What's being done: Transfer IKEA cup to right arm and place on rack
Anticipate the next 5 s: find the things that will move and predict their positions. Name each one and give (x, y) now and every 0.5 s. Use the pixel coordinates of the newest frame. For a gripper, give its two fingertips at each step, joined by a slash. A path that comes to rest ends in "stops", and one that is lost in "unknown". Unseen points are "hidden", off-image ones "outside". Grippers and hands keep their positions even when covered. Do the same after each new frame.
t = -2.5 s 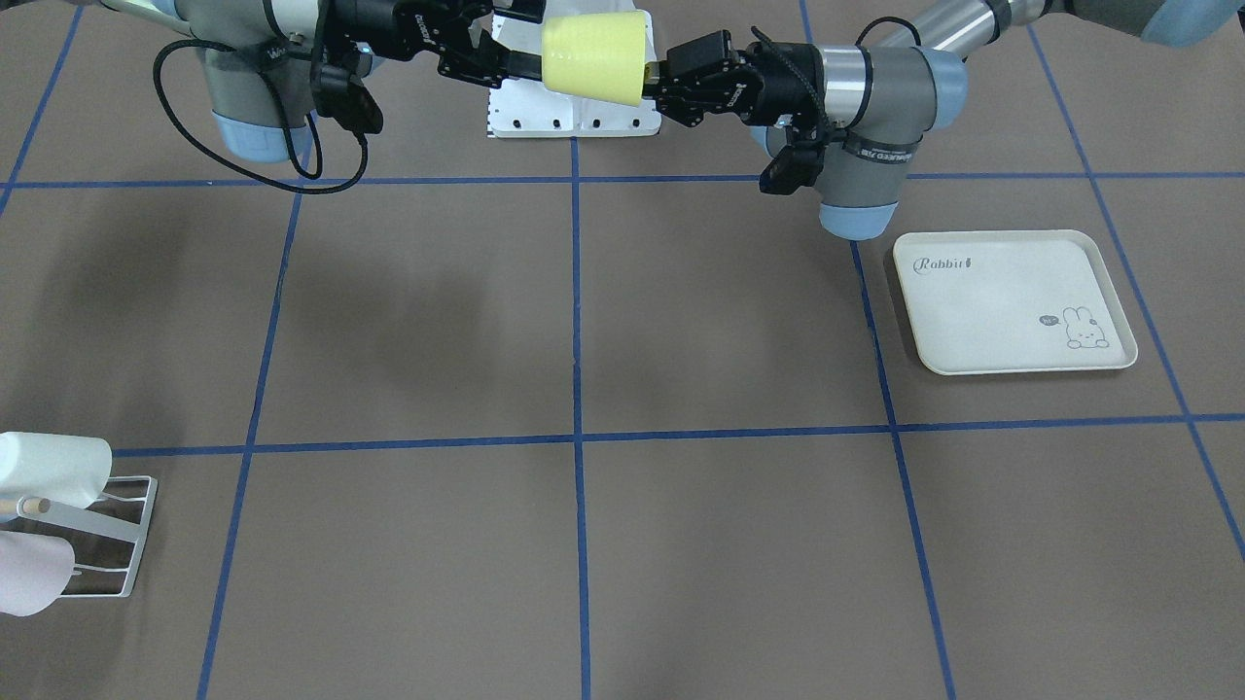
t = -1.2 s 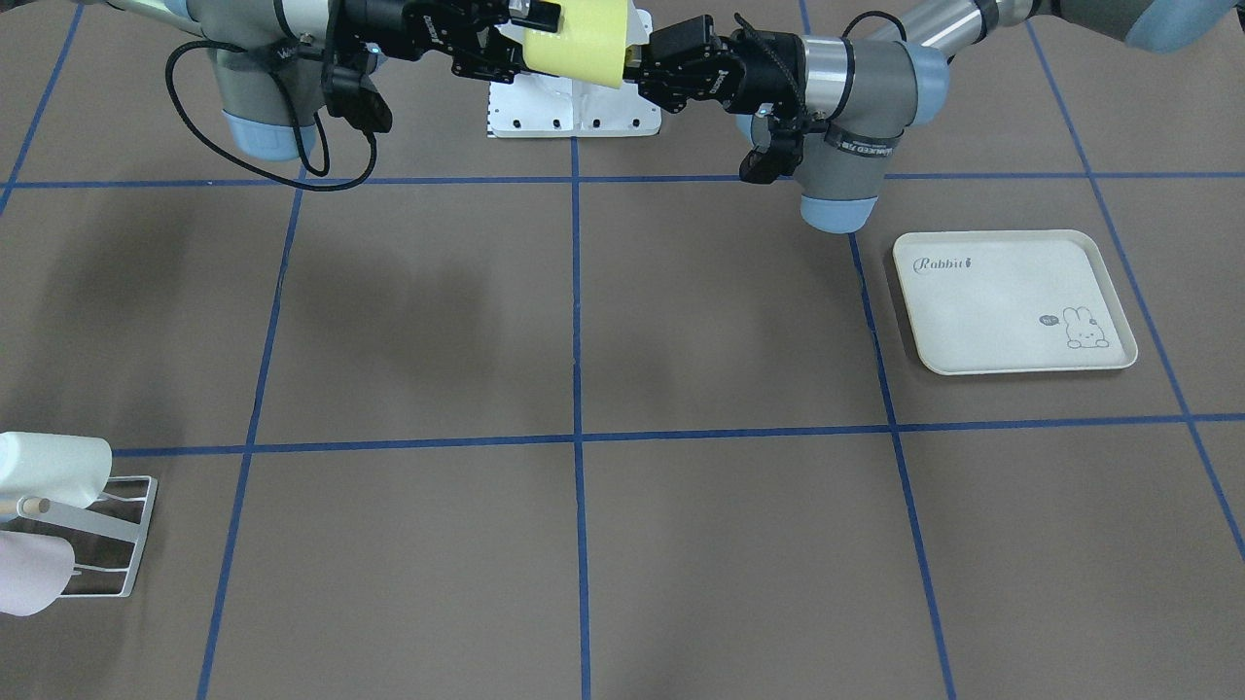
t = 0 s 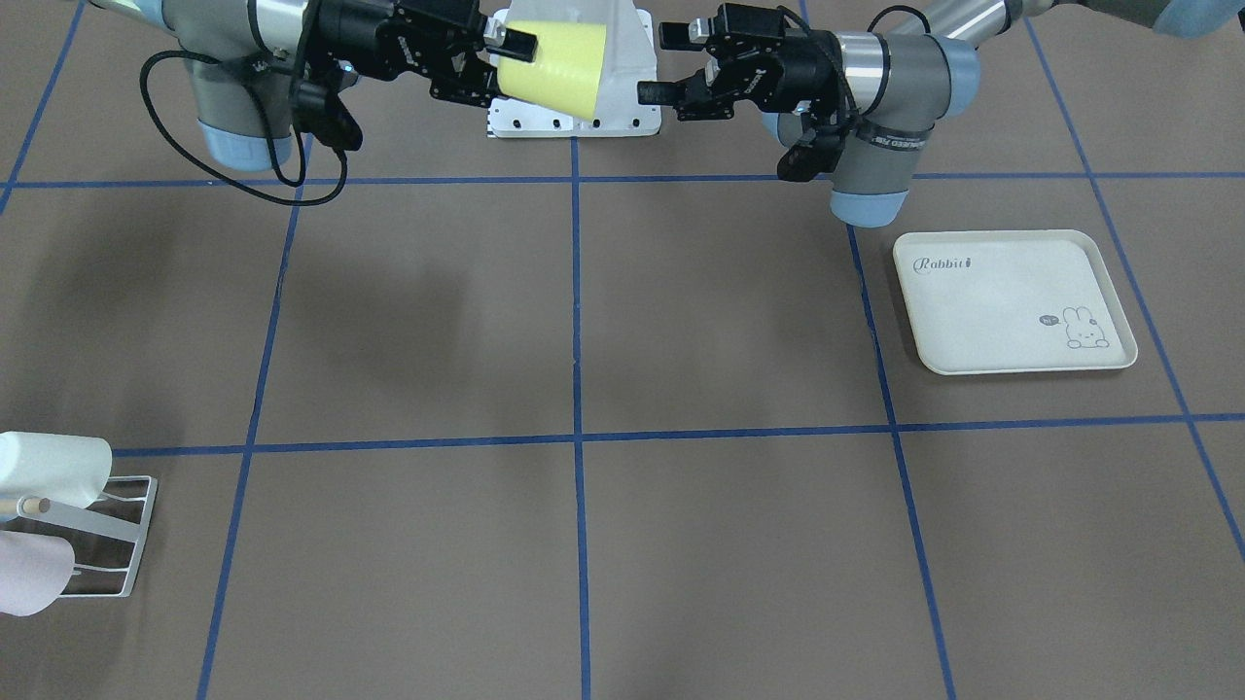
yellow cup: (552, 68) (362, 224) (173, 381) (2, 521) hidden hidden hidden hidden hidden hidden hidden
robot's left gripper: (658, 103)/(682, 48) (685, 145)/(709, 88) (694, 166)/(714, 112) (704, 178)/(722, 124) (710, 190)/(726, 135) (711, 193)/(726, 139) stops
robot's right gripper: (505, 142)/(503, 177) (400, 324)/(376, 345) (202, 456)/(148, 464) outside outside outside outside outside outside outside outside

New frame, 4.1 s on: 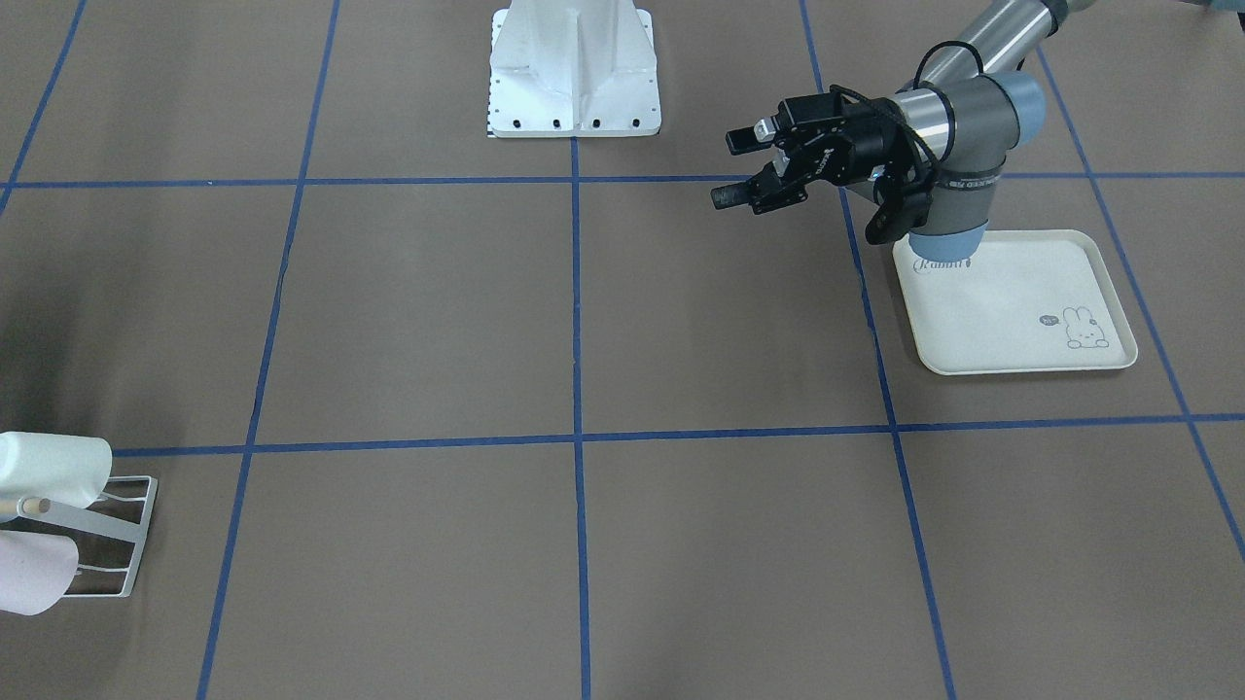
robot's left gripper: (713, 198)/(727, 146) (713, 198)/(727, 146) (713, 198)/(727, 146) (712, 196)/(727, 143) (728, 215)/(741, 160) (837, 293)/(824, 238) (1083, 361)/(1032, 312) outside outside outside outside

